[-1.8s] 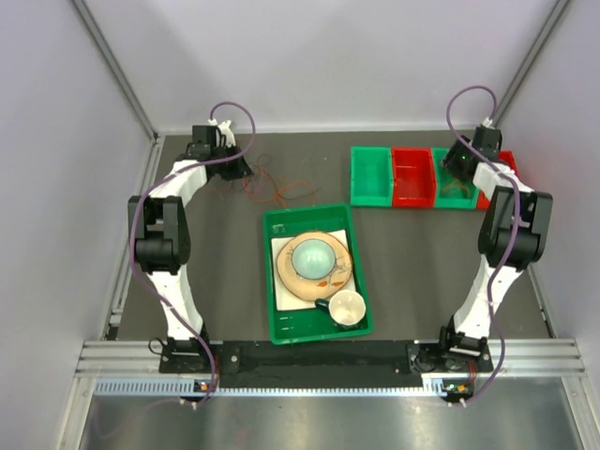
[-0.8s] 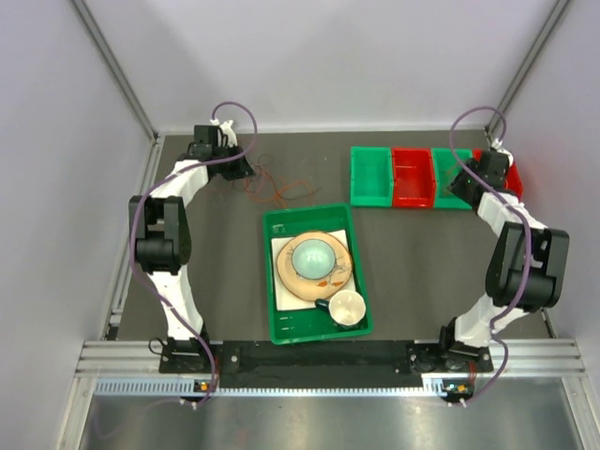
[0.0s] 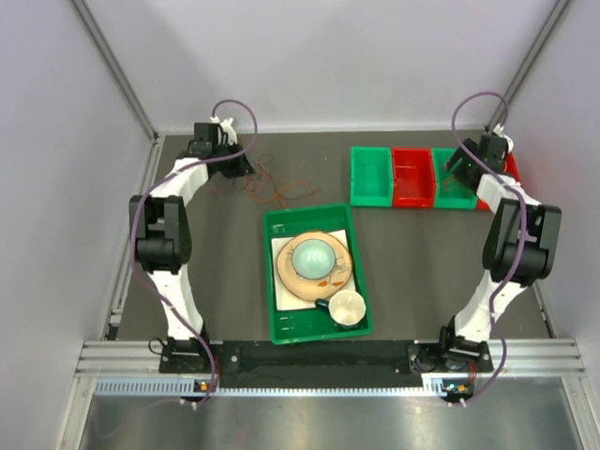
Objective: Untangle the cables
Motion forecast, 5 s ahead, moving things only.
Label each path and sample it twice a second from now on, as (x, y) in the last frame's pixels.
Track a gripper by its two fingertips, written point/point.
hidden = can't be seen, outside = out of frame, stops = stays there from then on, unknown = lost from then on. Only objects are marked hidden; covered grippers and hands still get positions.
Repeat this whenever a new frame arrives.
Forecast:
orange cable: (277, 189) (277, 189) (277, 189) (277, 189) (277, 189) (277, 189) (323, 142) (380, 97) (407, 95) (412, 121) (384, 170)
thin pink cable: (246, 179) (239, 171) (232, 163) stops
thin dark brown cable: (266, 175) (261, 167) (257, 159) (257, 160) (257, 161) (257, 161) (257, 167) (257, 172) stops
robot's left gripper: (255, 172)/(255, 172) (254, 161)/(254, 161) (234, 132)/(234, 132) (235, 133)/(235, 133) (237, 134)/(237, 134) (236, 136)/(236, 136) (229, 145)/(229, 145) (229, 149)/(229, 149) stops
robot's right gripper: (448, 166)/(467, 180) (443, 145)/(470, 161) (318, 158)/(340, 153) (306, 183)/(321, 177) (304, 186)/(318, 180) (308, 183)/(308, 183) (338, 133)/(338, 133) (427, 32)/(427, 32) (479, 20)/(479, 20) (485, 56)/(485, 56) (402, 163)/(402, 163)

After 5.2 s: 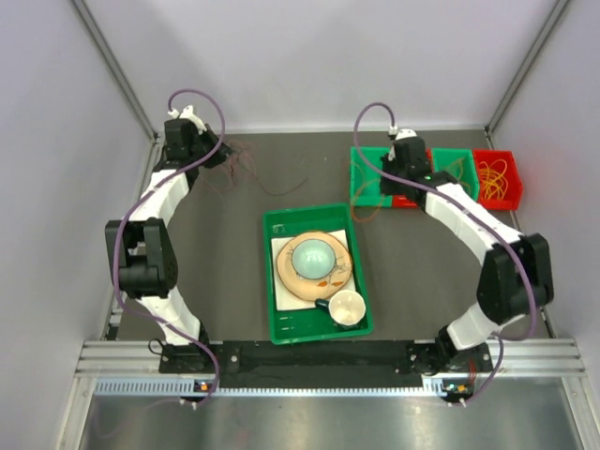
orange cable: (367, 192) (343, 175) (349, 189) (348, 191) (348, 191) (348, 191) (348, 191) (350, 191) (351, 188) (355, 171) (392, 135)
robot's right gripper: (382, 184)/(382, 184) (341, 147)/(341, 147) (341, 161)/(347, 158) (343, 170)/(360, 161) (336, 175)/(360, 167) (341, 176)/(359, 172) (345, 176)/(354, 174) (352, 176)/(353, 176) (353, 174)/(353, 174) (365, 145)/(365, 145) (418, 104)/(418, 104)

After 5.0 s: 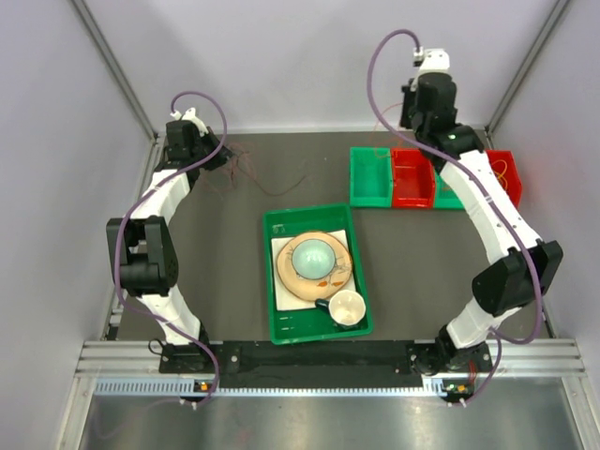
orange cable: (389, 134) (458, 153) (450, 173) (449, 176) stops
robot's right gripper: (412, 106)/(412, 106) (483, 119)/(483, 119) (468, 153)/(468, 153) (475, 161)/(475, 161) (465, 173)/(467, 173) (461, 155)/(473, 158) (430, 162)/(450, 164) (426, 170)/(438, 170) (440, 170)/(440, 170) (448, 173)/(453, 174) (448, 150)/(462, 153)

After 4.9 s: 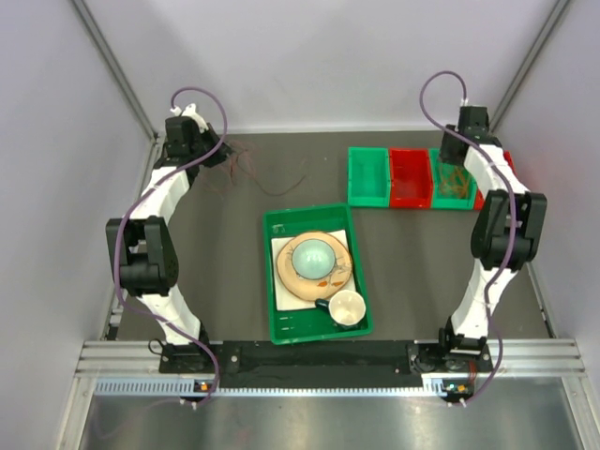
thin pink cable: (232, 165) (233, 164) (237, 162) (243, 163) (254, 184) (259, 191) (260, 190) (252, 181) (247, 181) stops
thin dark brown cable: (258, 171) (258, 167) (257, 154) (252, 145) (256, 179) (257, 191) (259, 188) (249, 110) (236, 96) (224, 99) (218, 100)
robot's left gripper: (234, 151)/(234, 151) (237, 151)/(237, 151) (237, 138)/(237, 138) (236, 123)/(248, 116) (232, 162)/(257, 155) (245, 187)/(263, 188) (249, 187)/(249, 187) (232, 85)/(232, 85) (219, 51)/(219, 51) (196, 58)/(196, 58) (187, 63)/(187, 63)
robot's right gripper: (444, 160)/(457, 162) (447, 143)/(463, 146) (343, 155)/(366, 152) (305, 161)/(328, 160) (306, 155)/(330, 153) (307, 163)/(332, 161) (307, 164)/(332, 162) (300, 159)/(325, 157) (278, 170)/(302, 164) (279, 189)/(301, 181) (283, 184)/(288, 182)

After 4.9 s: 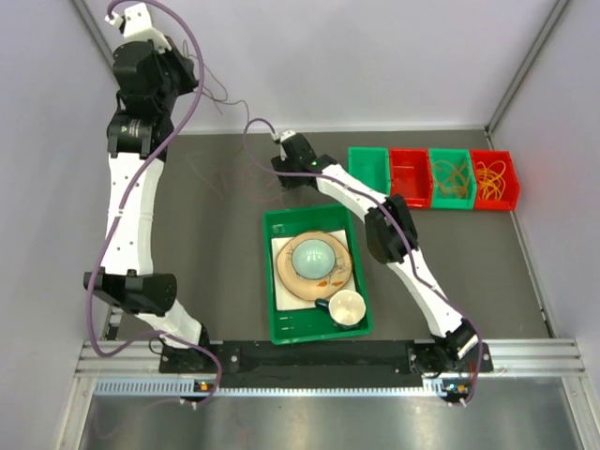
thin pink cable: (244, 183) (247, 180) (329, 118) (386, 88) (390, 111) (392, 141) (391, 174) (391, 179) (391, 179) (392, 179) (388, 170)
thin dark brown cable: (219, 98) (211, 108) (224, 138) (231, 162) (241, 166) (250, 170) stops
robot's left gripper: (189, 62)/(189, 62) (180, 76)/(180, 76) (187, 121)/(187, 121) (204, 133)/(204, 133) (216, 142)/(216, 142) (232, 150)/(232, 150) stops
robot's right gripper: (281, 185)/(292, 180) (291, 173)/(291, 173) (372, 43)/(372, 43) (434, 5)/(434, 5) outside (421, 87)/(421, 87) (411, 148)/(411, 148) (404, 151)/(422, 153) (365, 163)/(381, 158) (365, 181)/(379, 176) (378, 163)/(378, 163)

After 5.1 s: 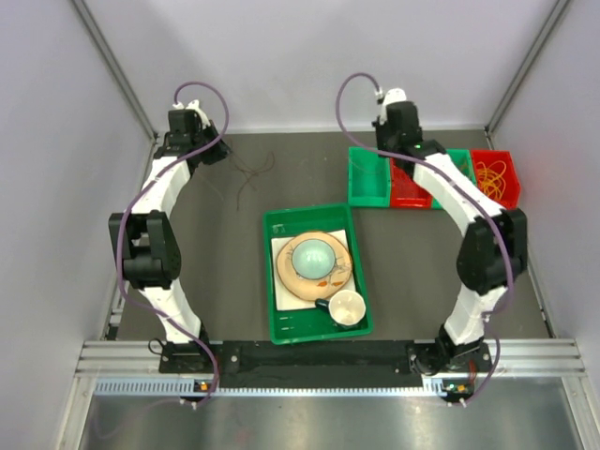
thin pink cable: (386, 167) (403, 158) (411, 168) (408, 175) (409, 178) stops
robot's right gripper: (386, 143)/(386, 143) (432, 100)/(432, 100) (437, 108)/(437, 108) (424, 132)/(424, 132) (406, 157)/(417, 158) (408, 141)/(426, 142) (408, 153)/(426, 152) (416, 158)/(430, 157) (425, 154)/(425, 154) (421, 168)/(421, 168) (425, 166)/(425, 166)

